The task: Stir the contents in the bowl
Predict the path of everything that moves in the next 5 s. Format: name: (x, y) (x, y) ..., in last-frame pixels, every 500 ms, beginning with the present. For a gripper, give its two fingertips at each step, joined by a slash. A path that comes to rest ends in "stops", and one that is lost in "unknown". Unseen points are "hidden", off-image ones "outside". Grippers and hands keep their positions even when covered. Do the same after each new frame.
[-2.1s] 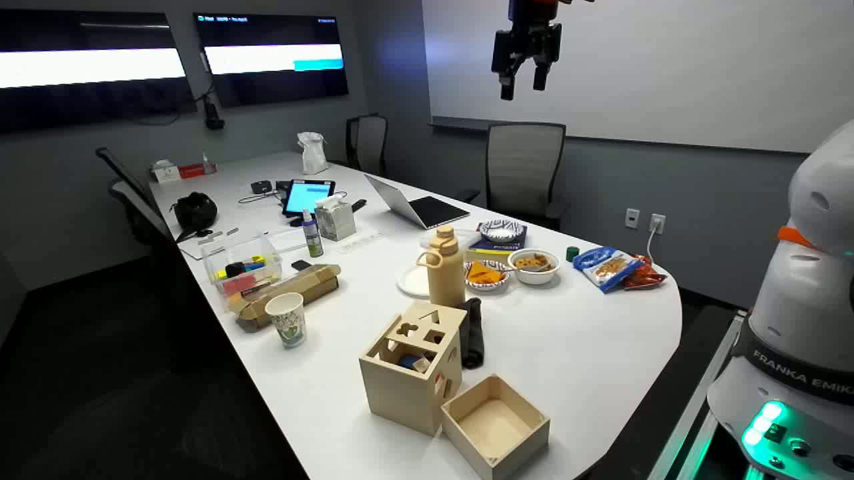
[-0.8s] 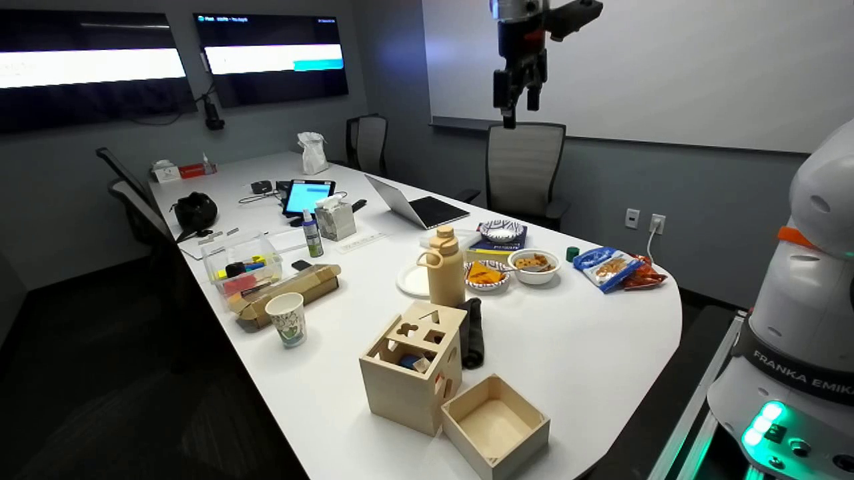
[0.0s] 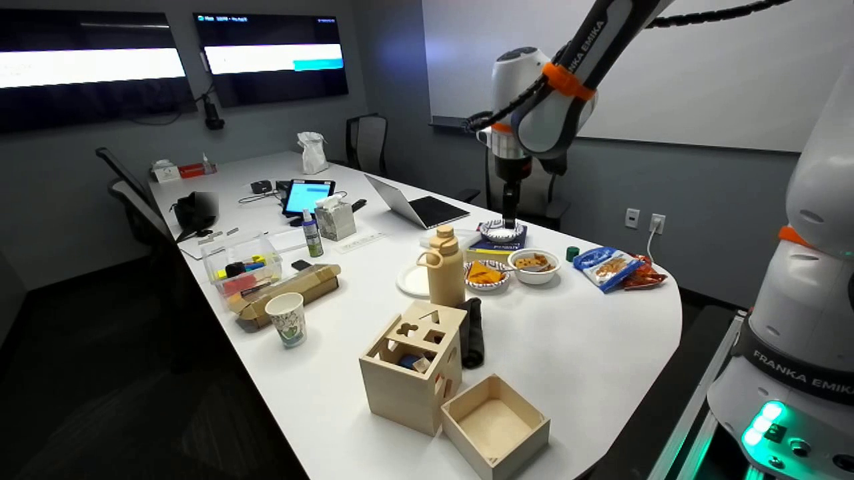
gripper: (513, 205)/(510, 228) (522, 240)/(524, 263) (517, 251)/(519, 273) (508, 255)/(511, 276) (505, 257)/(508, 279) (509, 266)/(512, 287) (507, 264)/(510, 287) (501, 261)/(505, 284) (502, 269)/(504, 280) (503, 272)/(503, 272) (502, 269)/(502, 270)

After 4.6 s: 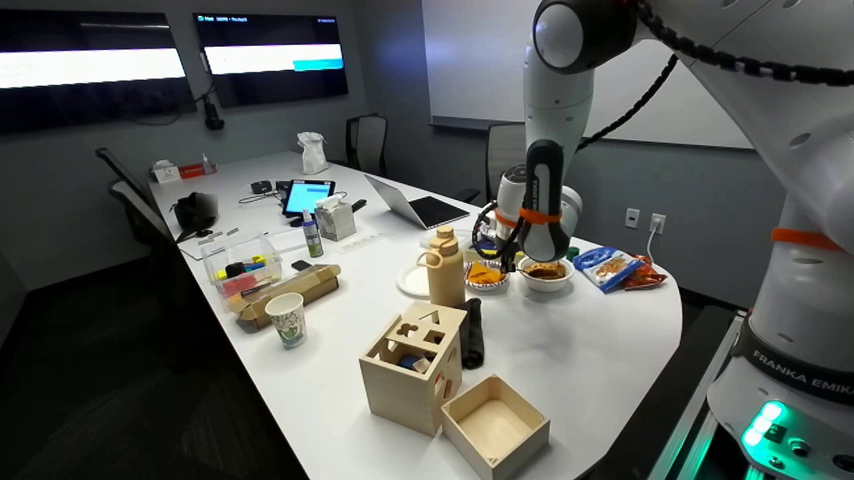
metal spatula: (527, 268) (529, 267) (531, 263) (523, 253) (508, 254) (497, 254) (486, 256) (477, 257) (470, 257) (471, 256) (476, 260)
gripper: (503, 271)/(503, 272) (502, 269)/(502, 269) (508, 268)/(509, 269) (498, 251)/(498, 252) (475, 256)/(476, 257) (480, 246)/(480, 247) (467, 245)/(467, 246) (458, 246)/(458, 247) (450, 244)/(450, 245) (451, 240)/(451, 241) (463, 248)/(463, 249)

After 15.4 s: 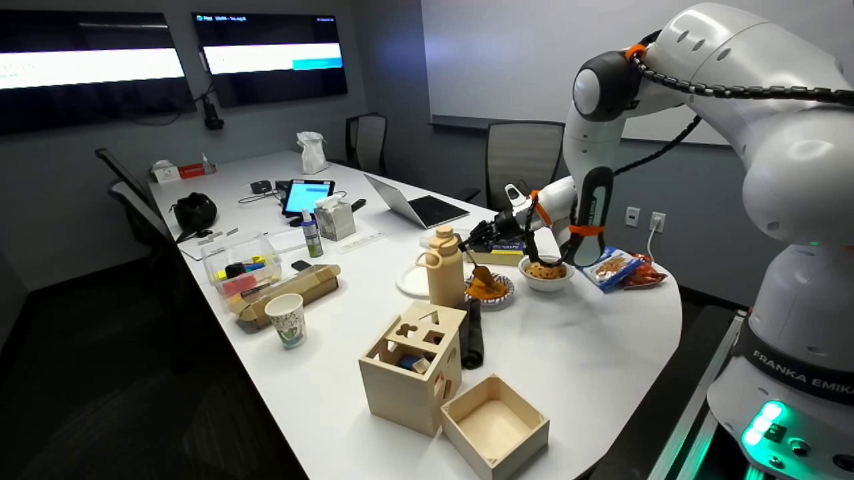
metal spatula: (478, 267) (478, 262) (487, 259) (492, 251) (497, 242) (508, 242) (523, 250) (527, 256) (528, 260) stops
gripper: (459, 250)/(459, 251) (457, 245)/(457, 245) (468, 242)/(468, 242) (467, 237)/(467, 238) (469, 225)/(469, 226) (487, 229)/(486, 230) (491, 240)/(491, 240) (498, 247)/(498, 248) (502, 251)/(502, 252) (503, 256)/(502, 258) (504, 257)/(503, 260)

